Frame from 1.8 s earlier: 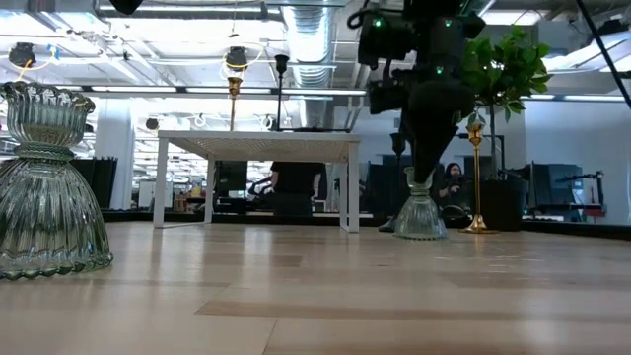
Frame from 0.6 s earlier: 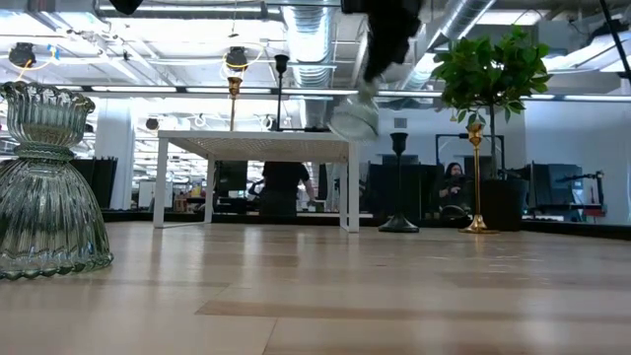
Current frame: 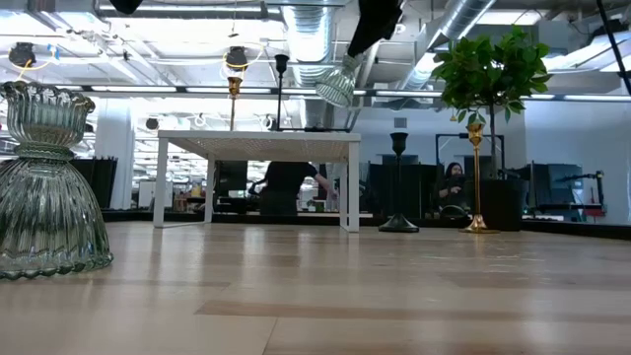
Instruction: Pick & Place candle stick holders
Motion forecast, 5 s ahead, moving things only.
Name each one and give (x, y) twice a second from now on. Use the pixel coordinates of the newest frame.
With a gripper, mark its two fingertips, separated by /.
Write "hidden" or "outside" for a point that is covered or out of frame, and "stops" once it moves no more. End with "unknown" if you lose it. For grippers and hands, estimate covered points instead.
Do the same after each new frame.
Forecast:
ribbed glass candle holder: (340, 83) (330, 83) (328, 102) (327, 126) (327, 129) (329, 131) (331, 129) (331, 128) (331, 128) (325, 128) (321, 128)
robot's right gripper: (350, 57)/(350, 57) (343, 59)/(343, 59) (331, 84)/(331, 84) (337, 111)/(337, 111) (330, 110)/(330, 110) (329, 110)/(330, 109) (316, 102)/(317, 101) (338, 95)/(338, 95) (345, 121)/(345, 121) (335, 121)/(335, 121) (359, 130)/(359, 130)

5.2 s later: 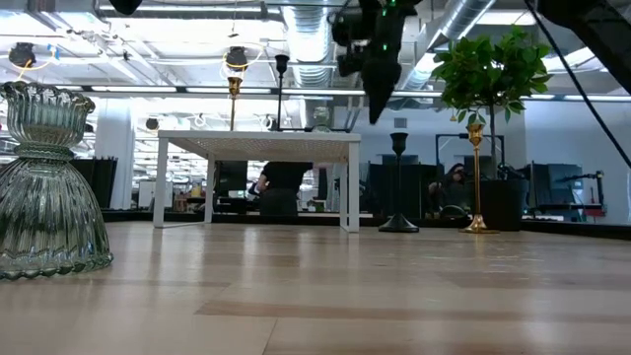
robot's right gripper: (372, 124)/(372, 124) (344, 35)/(344, 35) (382, 6)/(382, 6) (414, 60)/(414, 60) (447, 81)/(447, 81) (486, 118)/(486, 118) (502, 156)/(502, 156) (494, 185)/(494, 185) (490, 182)/(491, 182) (476, 179)/(499, 180) (459, 169)/(484, 172)

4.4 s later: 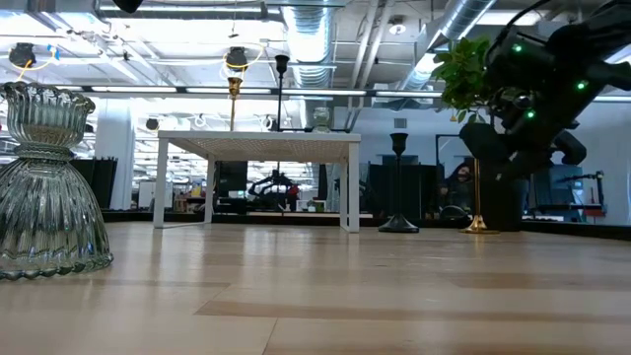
gold candlestick holder: (477, 179) (475, 179) (473, 179) (469, 166) (454, 114) (412, 45) (324, 26) (264, 16) (260, 16) stops
robot's left gripper: outside outside outside outside outside (215, 15)/(216, 12) (228, 24)/(233, 9) (254, 15)/outside (272, 27)/(278, 10) (275, 18)/(276, 15) (274, 19)/(275, 18)
robot's right gripper: (480, 181)/(498, 181) (467, 173)/(493, 175) (464, 171)/(480, 173) (465, 169)/(465, 169) (452, 103)/(452, 103) (404, 24)/(404, 24) outside outside outside outside outside

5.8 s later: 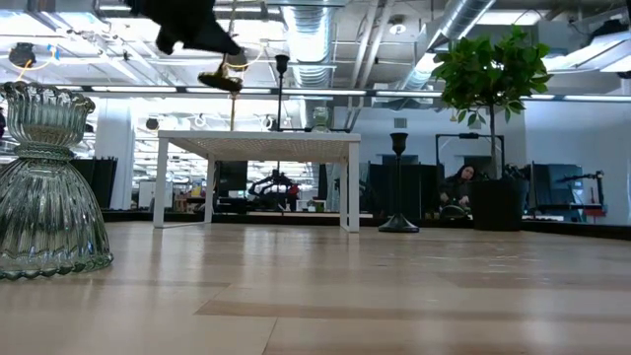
gold candlestick holder: (229, 41) (219, 61) (209, 81) (219, 91) stops
robot's left gripper: (239, 52)/(240, 51) (207, 78)/(208, 78) (219, 101)/(220, 100) (229, 114)/(230, 113) (222, 122)/(227, 121) (223, 117)/(236, 113) (213, 100)/(228, 98) (199, 68)/(209, 63) (193, 28)/(193, 22) (189, 21)/(189, 21) (190, 17)/(190, 17)
robot's right gripper: outside outside outside outside outside outside outside outside outside (388, 25)/(388, 25) (414, 70)/(414, 70)

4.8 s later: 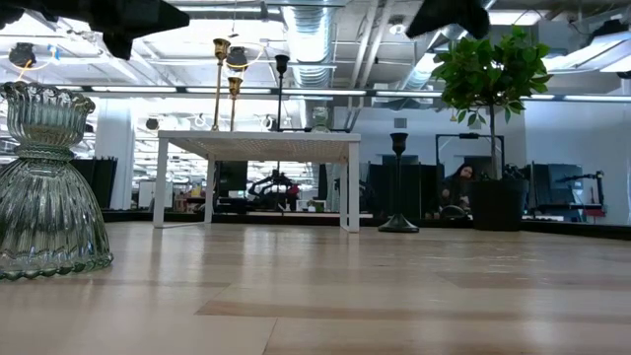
black candlestick holder: (398, 183) (398, 183) (398, 183) (398, 183) (398, 183) (398, 181) (407, 125) (376, 59) (320, 42) (281, 50) (280, 60)
robot's right gripper: (407, 37)/(407, 37) (413, 112)/(413, 112) (427, 156)/(427, 156) (402, 178)/(414, 182) (383, 189)/(400, 193) (387, 183)/(388, 183) (406, 140)/(407, 140) (376, 47)/(376, 47) (303, 35)/(303, 35) (270, 45)/(270, 45) (270, 58)/(270, 58)

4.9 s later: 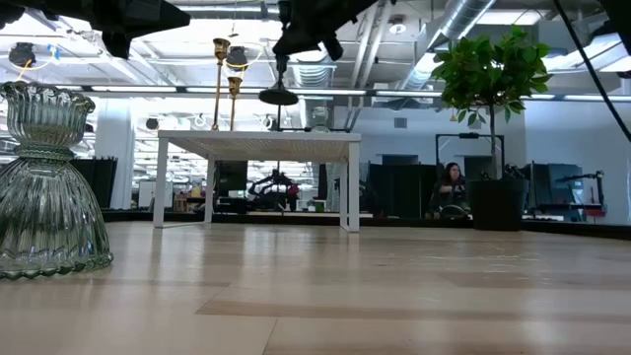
black candlestick holder: (282, 55) (272, 77) (273, 80) (274, 83) (273, 87) (266, 94) stops
robot's right gripper: (274, 51)/(274, 51) (266, 75)/(266, 75) (269, 82)/(269, 82) (269, 83)/(269, 83) (264, 93)/(264, 93) (262, 96)/(262, 96) (261, 98)/(264, 99) (262, 88)/(269, 93) (288, 58)/(295, 66) (311, 42)/(311, 42) (310, 37)/(310, 37)

